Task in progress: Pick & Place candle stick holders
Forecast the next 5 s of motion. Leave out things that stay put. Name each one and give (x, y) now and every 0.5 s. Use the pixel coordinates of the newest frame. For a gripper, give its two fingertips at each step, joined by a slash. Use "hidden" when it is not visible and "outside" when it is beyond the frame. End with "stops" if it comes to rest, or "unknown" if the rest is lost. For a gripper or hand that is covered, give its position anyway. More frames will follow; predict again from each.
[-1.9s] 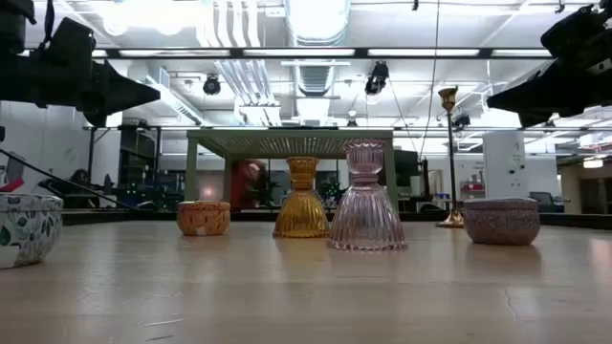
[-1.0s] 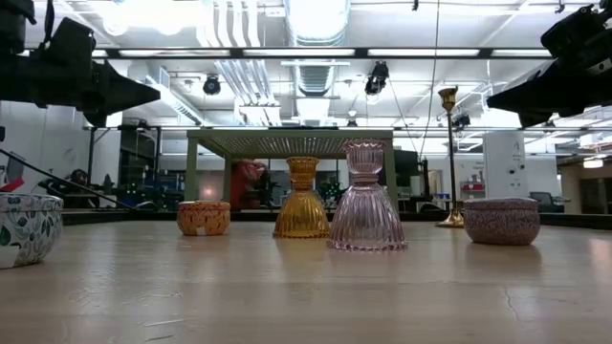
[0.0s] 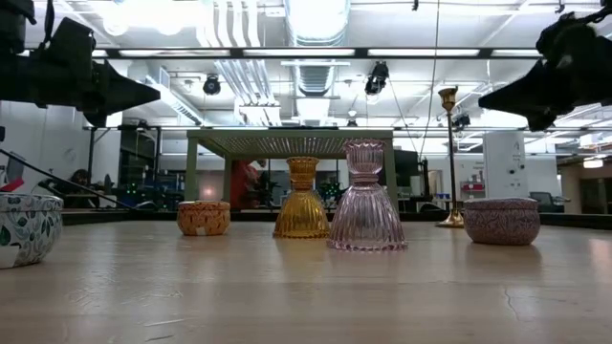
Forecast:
tall brass candlestick holder: (451, 158) (451, 158) (451, 158) (451, 158) (451, 158) (451, 158) (443, 142) (424, 96) (398, 76) (368, 83) (338, 89)
robot's right gripper: (478, 105)/(478, 105) (477, 111)/(484, 117) (465, 121)/(475, 126) (453, 129)/(464, 132) (446, 133)/(457, 135) (444, 136)/(451, 137) (432, 121)/(433, 121) (407, 65)/(408, 66) (379, 37)/(379, 37) (341, 45)/(341, 45) (326, 71)/(327, 72)

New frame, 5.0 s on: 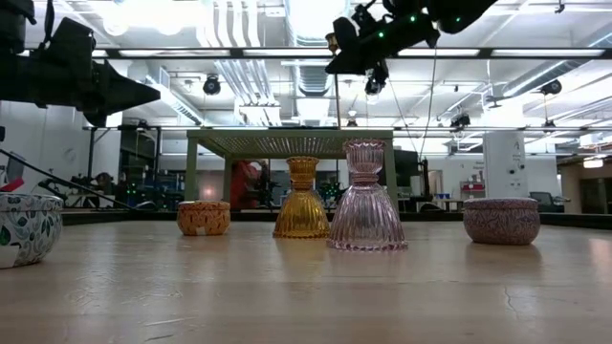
robot's right gripper: (326, 71)/(327, 72) (326, 74)/(326, 74) (330, 77)/(331, 78) (327, 80)/(328, 80) (328, 84)/(331, 86) (338, 73)/(344, 77) (357, 55)/(364, 62) (388, 9)/(388, 21) (447, 9)/(442, 25) (493, 5)/(486, 24) (496, 1)/(488, 19)

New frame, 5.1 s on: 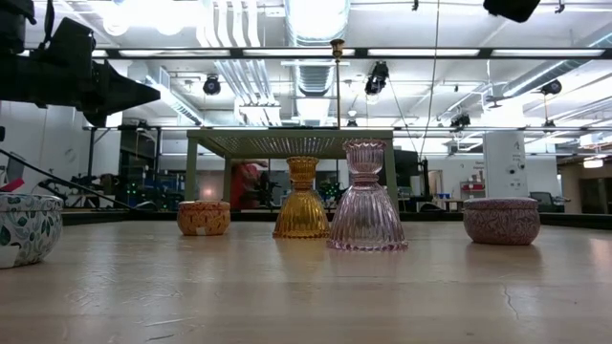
robot's right gripper: outside/(491, 10) outside outside outside outside outside outside outside outside outside outside

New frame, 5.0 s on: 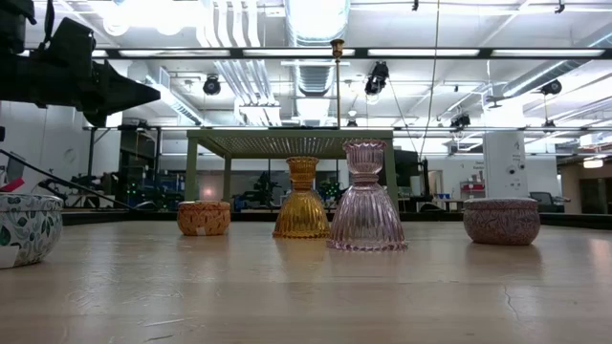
tall brass candlestick holder: hidden hidden hidden (610, 86) (599, 72) (588, 59) (551, 44) (478, 27) (405, 10) (363, 47) (345, 72)
robot's right gripper: outside outside outside outside (580, 21)/(580, 22) (576, 21)/(576, 21) outside outside outside (360, 30)/(360, 30) (342, 61)/(342, 61)

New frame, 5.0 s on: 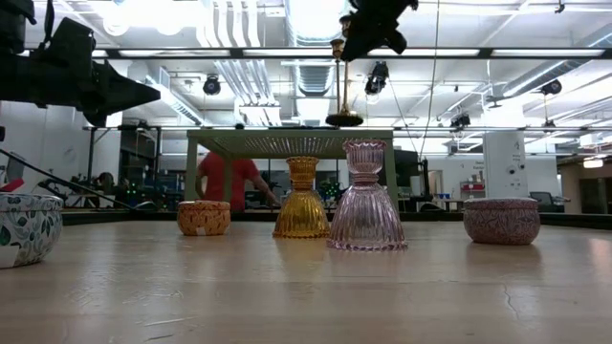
tall brass candlestick holder: (345, 72) (345, 85) (342, 90) (340, 92) stops
robot's right gripper: (342, 61)/(342, 61) (339, 78)/(339, 78) (339, 84)/(339, 84) (336, 85)/(336, 85) (335, 86)/(338, 87) (333, 85)/(341, 89) (342, 79)/(352, 84) (348, 75)/(359, 80) (337, 80)/(345, 84) (332, 77)/(337, 79) (334, 78)/(334, 78)

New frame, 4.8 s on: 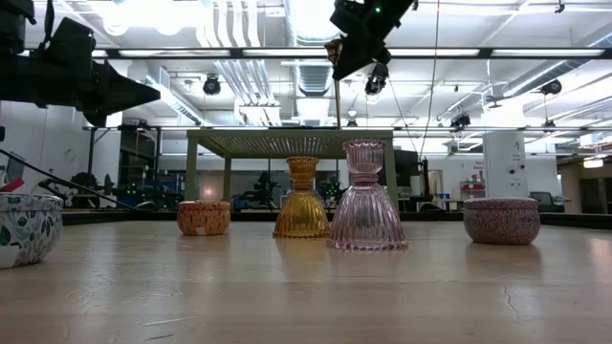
robot's right gripper: (334, 78)/(335, 78) (338, 82)/(339, 82) (349, 90)/(349, 90) (376, 96)/(376, 96) (394, 74)/(394, 74) (420, 38)/(420, 38) (466, 43)/(466, 43) (487, 81)/(487, 81) (499, 96)/(499, 96) stops

